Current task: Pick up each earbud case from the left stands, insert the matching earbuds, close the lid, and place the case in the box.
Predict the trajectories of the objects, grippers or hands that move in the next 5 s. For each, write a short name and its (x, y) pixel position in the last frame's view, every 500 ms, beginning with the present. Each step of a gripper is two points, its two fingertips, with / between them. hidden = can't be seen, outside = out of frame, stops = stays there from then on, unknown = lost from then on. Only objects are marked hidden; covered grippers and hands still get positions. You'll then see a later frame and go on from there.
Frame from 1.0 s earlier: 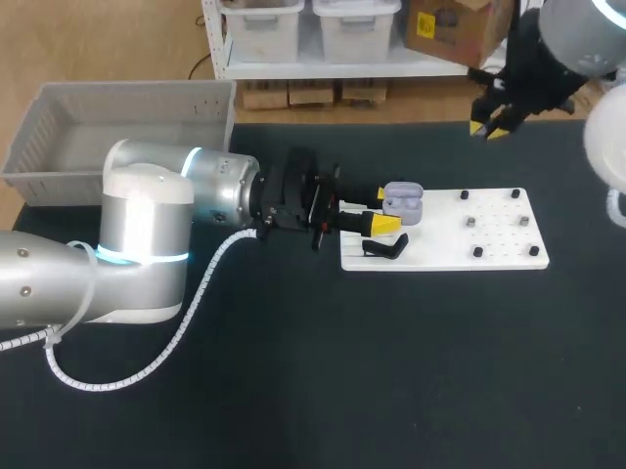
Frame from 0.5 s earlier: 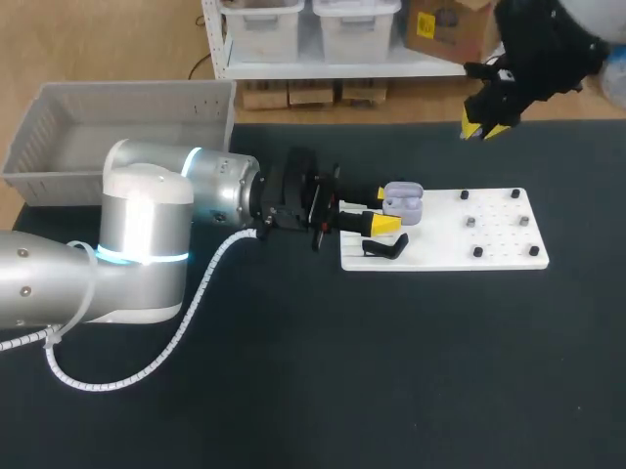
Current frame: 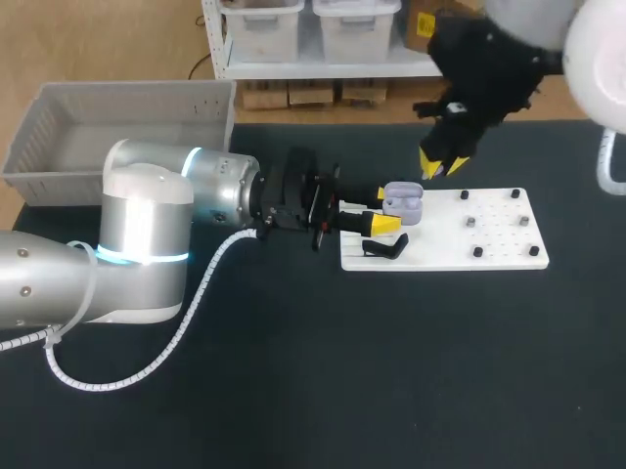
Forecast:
purple earbud: (437, 171) (415, 183) (408, 191) (402, 193) (398, 198) (398, 199) (398, 198) (397, 200) stops
robot's right gripper: (429, 181)/(440, 179) (407, 191)/(418, 188) (400, 201)/(411, 197) (393, 200)/(404, 196) (391, 206)/(402, 202) (392, 207)/(403, 204) (391, 206)/(402, 202) (390, 209)/(401, 205) (370, 184)/(419, 178) (394, 157)/(456, 169) (407, 184)/(468, 196)

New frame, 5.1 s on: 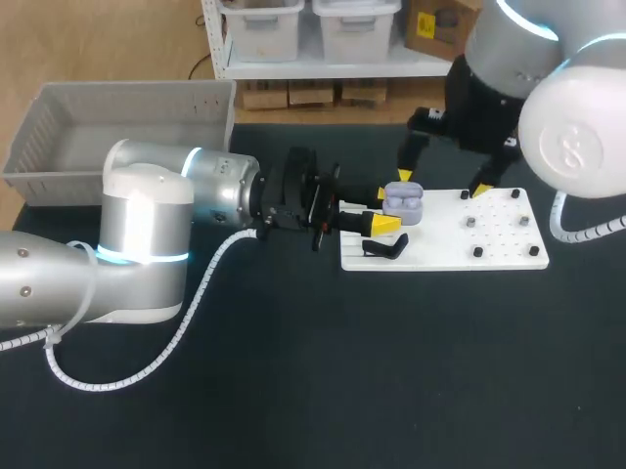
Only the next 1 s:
purple earbud case: (403, 203) (377, 193) (351, 182)
robot's left gripper: (401, 217)/(399, 230) (401, 217)/(399, 230) (363, 196)/(362, 207)
robot's right gripper: (408, 189)/(469, 201) (405, 176)/(466, 187) (441, 142)/(503, 153)

